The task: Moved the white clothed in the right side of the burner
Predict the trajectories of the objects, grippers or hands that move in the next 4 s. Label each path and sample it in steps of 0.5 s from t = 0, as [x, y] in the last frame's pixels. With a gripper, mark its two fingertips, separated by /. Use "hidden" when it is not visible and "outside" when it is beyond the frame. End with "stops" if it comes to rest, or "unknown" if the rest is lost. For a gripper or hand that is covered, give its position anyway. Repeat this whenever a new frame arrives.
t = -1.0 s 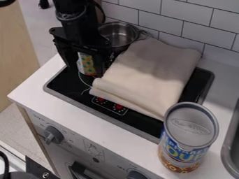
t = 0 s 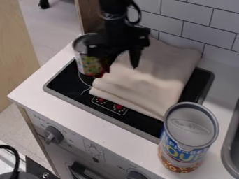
folded white cloth: [148, 76] [148, 76] [148, 76] [148, 76] [150, 75] [166, 81] [181, 87] [187, 89] [187, 89]
black robot gripper: [106, 72]/[135, 68] [128, 69]/[138, 67] [137, 73]/[142, 72] [139, 80]/[144, 78] [142, 81]/[148, 79] [160, 87]/[165, 85] [176, 93]/[180, 91] [180, 94]/[185, 92] [167, 89]/[184, 80]

